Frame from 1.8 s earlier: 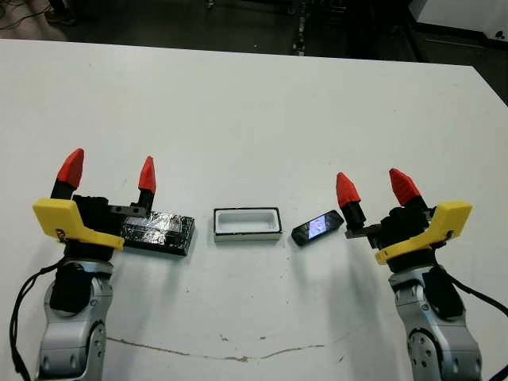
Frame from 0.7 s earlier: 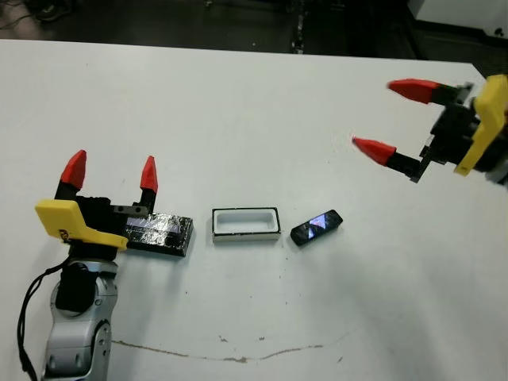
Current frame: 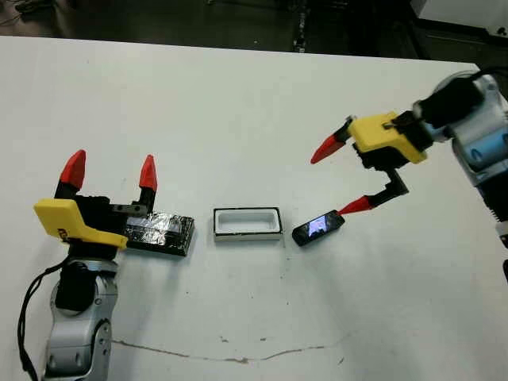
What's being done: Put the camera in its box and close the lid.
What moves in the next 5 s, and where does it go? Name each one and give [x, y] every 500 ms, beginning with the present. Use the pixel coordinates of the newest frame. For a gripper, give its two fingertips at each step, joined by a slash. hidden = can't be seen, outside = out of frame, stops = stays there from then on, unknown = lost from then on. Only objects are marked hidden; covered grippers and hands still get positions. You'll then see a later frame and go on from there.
small black camera: [318, 228] [318, 228] [318, 228] [318, 228] [318, 228] [318, 228] [320, 218] [307, 176] [270, 181] [249, 191] [245, 199]
right gripper: [337, 214]/[311, 163] [332, 233]/[302, 187] [325, 240]/[297, 197] [329, 248]/[301, 206] [323, 243]/[304, 213] [318, 238]/[308, 221] [317, 229]/[310, 211] [301, 183]/[304, 165] [264, 188]/[268, 169] [243, 198]/[247, 180] [238, 206]/[241, 188]

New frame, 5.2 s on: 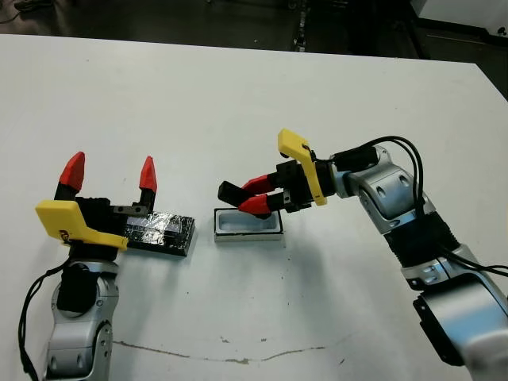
small black camera: [245, 200] [247, 206] [248, 213] [249, 212] [250, 212] [251, 213] [247, 221] stops
left gripper: [82, 152]/[150, 156] [83, 152]/[150, 156] [83, 152]/[150, 156] [83, 152]/[150, 157] [83, 153]/[150, 158] [83, 155]/[150, 159] [83, 156]/[150, 160] [83, 156]/[150, 160] [83, 155]/[150, 158] [77, 148]/[147, 155] [94, 144]/[144, 167]
right gripper: [238, 208]/[240, 189] [240, 214]/[242, 196] [241, 221]/[243, 202] [242, 221]/[244, 202] [244, 221]/[246, 202] [246, 222]/[247, 202] [257, 229]/[256, 201] [258, 231]/[256, 188] [281, 190]/[295, 144] [329, 175]/[360, 150] [358, 183]/[387, 173]

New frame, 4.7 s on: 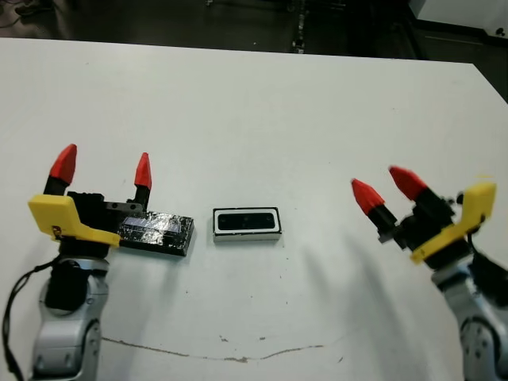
black box lid: [152, 232] [152, 232] [152, 232] [152, 232] [152, 232] [152, 232] [152, 232] [152, 232] [152, 232] [155, 226] [157, 220]
left gripper: [74, 144]/[145, 153] [107, 143]/[143, 176] [140, 142]/[140, 199] [162, 164]/[144, 226] [177, 199]/[153, 255] [176, 203]/[154, 257] [170, 203]/[152, 254] [167, 204]/[149, 254] [163, 209]/[145, 256] [157, 206]/[149, 246] [154, 203]/[151, 238]
right gripper: [353, 179]/[391, 167] [361, 185]/[385, 177] [368, 191]/[379, 187] [371, 194]/[376, 191] stops

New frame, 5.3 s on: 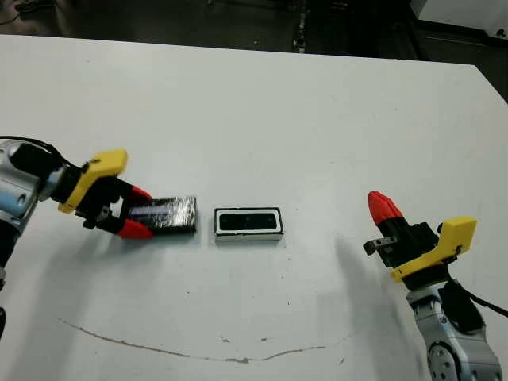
black box lid: [158, 217] [174, 181] [194, 199] [207, 208] [215, 214] [219, 215] [228, 216] [237, 216] [245, 216] [256, 217] [257, 220]
left gripper: [154, 201]/[152, 235] [162, 168]/[174, 201] [183, 187]/[194, 218] [196, 197]/[206, 227] [204, 201]/[213, 233] [208, 202]/[217, 235] [217, 202]/[225, 235] [227, 202]/[234, 235] [237, 202]/[245, 235] [253, 203]/[264, 237] [256, 205]/[263, 240]

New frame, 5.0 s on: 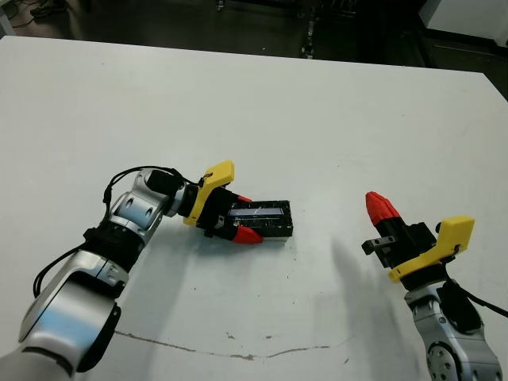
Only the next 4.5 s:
black box lid: [257, 220] [256, 221] [253, 222] [248, 222] stops
left gripper: [256, 205]/[263, 240] [263, 204]/[264, 243] [261, 196]/[261, 244] [228, 199]/[229, 248] [194, 201]/[196, 248] [177, 134]/[203, 170] [219, 141]/[243, 163] [250, 168]/[263, 181] [246, 174]/[254, 183] [241, 181]/[245, 185]

